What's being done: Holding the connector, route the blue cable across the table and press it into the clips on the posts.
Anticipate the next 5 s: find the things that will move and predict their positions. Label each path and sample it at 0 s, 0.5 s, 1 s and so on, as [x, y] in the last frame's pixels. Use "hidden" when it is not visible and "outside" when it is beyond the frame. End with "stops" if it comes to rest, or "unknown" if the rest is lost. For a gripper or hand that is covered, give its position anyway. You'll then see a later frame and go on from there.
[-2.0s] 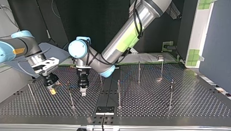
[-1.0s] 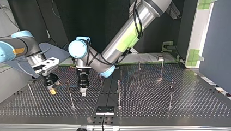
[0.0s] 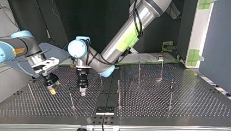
robot's left gripper: [82, 93] [82, 93] [80, 88] [78, 86] [78, 86] [90, 91] [80, 74] [81, 72] [75, 63] [76, 52] [94, 57]

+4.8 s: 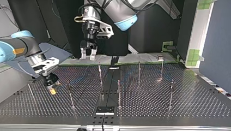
robot's left gripper: [88, 58] [95, 45] [98, 40] [102, 41] [118, 44] [125, 37] [127, 37] stops

